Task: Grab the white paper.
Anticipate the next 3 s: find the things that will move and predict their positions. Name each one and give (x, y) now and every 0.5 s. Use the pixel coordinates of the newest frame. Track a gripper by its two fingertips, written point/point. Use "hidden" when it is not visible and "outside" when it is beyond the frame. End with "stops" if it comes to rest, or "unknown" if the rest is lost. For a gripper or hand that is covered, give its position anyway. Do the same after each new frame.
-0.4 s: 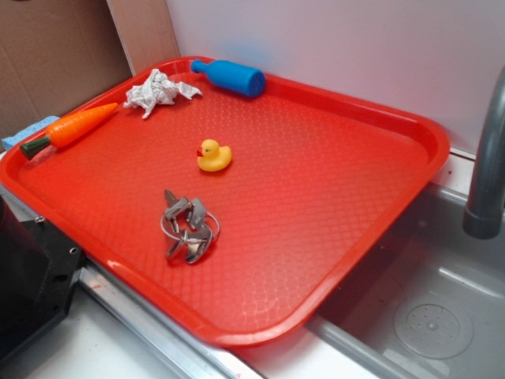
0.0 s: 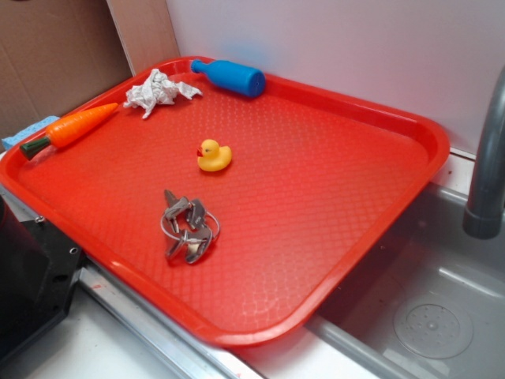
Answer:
crumpled white paper: (158, 92) (158, 92) (158, 92) (159, 92) (161, 92) (157, 81) (154, 69)
robot's right gripper: outside outside outside (106, 42)/(158, 26) (147, 88)/(192, 75) (155, 93)/(191, 85) (157, 80)/(176, 76)

